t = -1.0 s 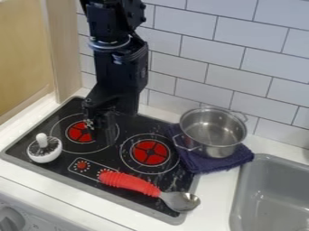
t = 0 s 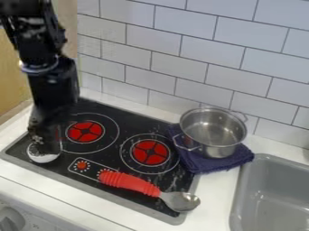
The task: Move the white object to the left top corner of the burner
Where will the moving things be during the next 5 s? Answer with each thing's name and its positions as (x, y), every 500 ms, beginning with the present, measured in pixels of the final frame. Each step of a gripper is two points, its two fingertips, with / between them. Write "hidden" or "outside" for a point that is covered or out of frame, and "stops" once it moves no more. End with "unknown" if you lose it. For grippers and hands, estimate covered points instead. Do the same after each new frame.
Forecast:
white toy mushroom: (44, 149) (44, 149) (44, 149) (44, 148) (43, 147) (47, 130) (60, 93) (70, 88) (74, 97) stops
black robot gripper: (52, 153)/(65, 130) (47, 155)/(60, 132) (42, 157)/(55, 135) (42, 153)/(51, 138) (42, 149)/(47, 140) (46, 132)/(49, 126) (59, 95)/(62, 90) (69, 90)/(72, 85) (73, 99)/(76, 94) (70, 106)/(78, 91) (68, 90)/(76, 74)

